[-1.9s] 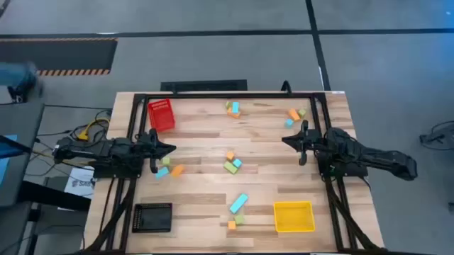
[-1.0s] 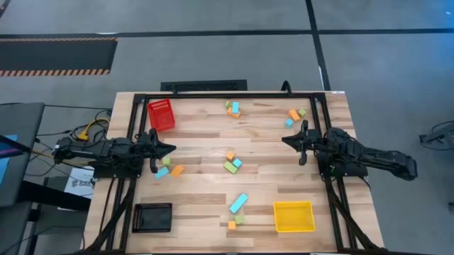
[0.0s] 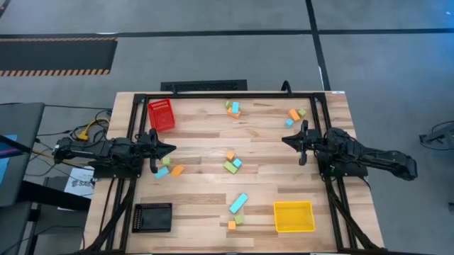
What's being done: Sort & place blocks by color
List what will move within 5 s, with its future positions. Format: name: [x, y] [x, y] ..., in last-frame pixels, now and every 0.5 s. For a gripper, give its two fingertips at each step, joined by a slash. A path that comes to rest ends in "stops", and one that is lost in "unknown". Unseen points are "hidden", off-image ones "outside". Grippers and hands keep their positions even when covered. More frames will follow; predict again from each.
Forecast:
green cube: [166, 161] [166, 161] [166, 161] [166, 161] [166, 161] hidden hidden hidden hidden hidden [162, 114]
blue rectangular block: [162, 172] [162, 172] [162, 172] [162, 172] [162, 172] [162, 172] [162, 172] [163, 172] [172, 170] stops
robot's left gripper: [177, 148]/[177, 148] [177, 148]/[177, 148] [176, 144]/[176, 144] [175, 131]/[175, 131] [184, 134]/[184, 135] [169, 146]/[170, 158] [167, 155]/[166, 167] [167, 159]/[166, 168] [178, 154]/[178, 159] [170, 118]/[173, 120] [161, 115]/[165, 116]
robot's right gripper: [281, 141]/[281, 139] [281, 141]/[281, 139] [281, 141]/[282, 139] [284, 134]/[284, 133] [284, 126]/[284, 125] [270, 130]/[271, 126] [252, 139]/[254, 129] [249, 142]/[251, 132] stops

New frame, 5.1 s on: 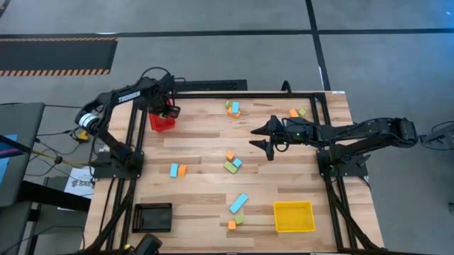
orange cube: [230, 156] [230, 156] [230, 156] [230, 156] [230, 156] [230, 156] [230, 156] [227, 146] [172, 185] [156, 217] [153, 216]
robot's left gripper: [161, 116]/[165, 117] [159, 115]/[170, 118] [181, 112]/[189, 118] [219, 140]/[215, 152] [234, 148]/[230, 160] [234, 150]/[230, 160] [232, 153]/[230, 158] [229, 145]/[228, 149] [167, 190]/[166, 194] [158, 214]/[156, 218] [158, 210]/[156, 219]
robot's right gripper: [249, 142]/[251, 132] [249, 143]/[251, 133] [248, 139]/[250, 129] [248, 138]/[250, 129] [249, 150]/[251, 141] [249, 150]/[251, 140] [249, 149]/[251, 140] [249, 149]/[251, 140] [250, 138]/[253, 128] [251, 128]/[256, 119] [251, 128]/[255, 119]

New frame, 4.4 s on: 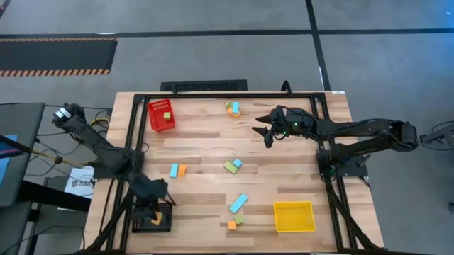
blue rectangular block: [174, 170] [174, 170] [174, 170] [174, 170] [174, 170] [181, 168] [197, 160] [214, 152] [235, 157] [262, 180] [288, 204]
orange block: [182, 171] [182, 171] [182, 171] [182, 171] [183, 174] [184, 177] [187, 177] [189, 178] stops
orange cube: [157, 217] [154, 216] [151, 215] stops
robot's left gripper: [159, 214]/[157, 218] [159, 210]/[157, 217] [163, 200]/[162, 210] [165, 163]/[176, 164] [171, 164]/[182, 167] [171, 167]/[179, 169] [190, 157]/[193, 158] [226, 131]/[228, 133] [228, 158]/[228, 162] [252, 181]/[252, 185] [294, 201]/[293, 205]
robot's right gripper: [251, 128]/[255, 119] [251, 128]/[255, 119] [251, 128]/[255, 119] [251, 133]/[254, 125] [250, 135]/[254, 126] [251, 135]/[254, 126] [252, 136]/[255, 128] [262, 136]/[264, 130] [262, 144]/[265, 138] [272, 147]/[274, 141] [281, 148]/[282, 141]

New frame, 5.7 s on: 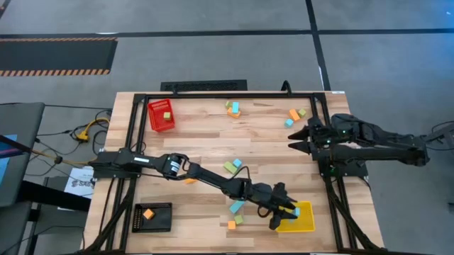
blue rectangular block: [295, 214] [292, 224] stops
long orange block: [294, 114] [294, 114] [294, 114] hidden hidden hidden [284, 114] [248, 114] [221, 126] [216, 131] [214, 131]
robot's left gripper: [297, 211]/[297, 217] [293, 199]/[292, 212] [232, 152]/[232, 165] [218, 135]/[218, 145] [216, 127]/[219, 137] [215, 125]/[218, 134] [214, 124]/[217, 132] [203, 117]/[204, 122] [211, 127]/[211, 133] stops
robot's right gripper: [287, 146]/[287, 138] [289, 147]/[289, 139] [280, 129]/[287, 124] [282, 114]/[292, 112] [288, 114]/[297, 110] [288, 118]/[295, 114] [280, 109]/[284, 107] [242, 111]/[243, 109] [218, 124]/[218, 123] [214, 128]/[214, 127] [213, 128]/[213, 126]

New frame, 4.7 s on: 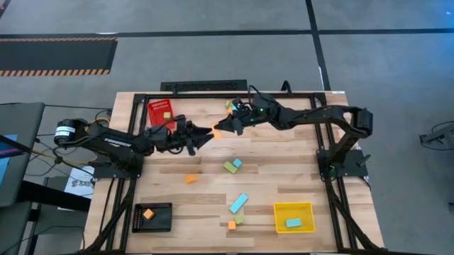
long orange block: [216, 131] [214, 132] [213, 132] [212, 136] [190, 159] [168, 198] [158, 218] [154, 222] stops
robot's left gripper: [213, 129]/[214, 134] [213, 130]/[214, 135] [214, 135]/[214, 138] [214, 138]/[213, 140] [191, 155]/[191, 159] [157, 207]/[157, 211] [154, 216]/[154, 220] [155, 213]/[155, 225] [198, 159]/[201, 171] [230, 147]/[233, 156] [236, 152]/[242, 159]
robot's right gripper: [214, 128]/[214, 127] [212, 129]/[212, 127] [211, 129]/[211, 127] [211, 134]/[211, 129] [217, 129]/[216, 122] [219, 137]/[218, 128] [221, 140]/[219, 130] [222, 141]/[220, 132] [238, 143]/[239, 135] [271, 150]/[279, 139] [278, 149]/[284, 137]

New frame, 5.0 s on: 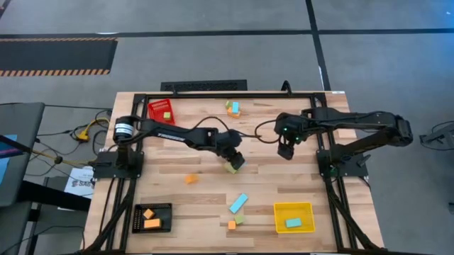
blue cube: hidden hidden hidden hidden hidden [243, 161] [255, 182] [270, 200] [288, 209] [285, 212] [284, 212]
robot's left gripper: [236, 152]/[242, 159] [236, 156]/[242, 162] [235, 160]/[241, 167] [236, 160]/[241, 170] [238, 162]/[241, 171] [243, 161]/[244, 165] [253, 191]/[252, 196] [274, 197]/[273, 202] [291, 204]/[291, 210] [289, 212]/[290, 218] [282, 195]/[281, 211]
robot's right gripper: [278, 149]/[284, 137] [281, 152]/[285, 138] [277, 152]/[282, 140] [272, 154]/[278, 142] [270, 155]/[275, 143] [270, 156]/[276, 144] [279, 172]/[287, 162] [290, 179]/[297, 168] [300, 182]/[303, 168] [299, 179]/[303, 166] [299, 178]/[303, 165]

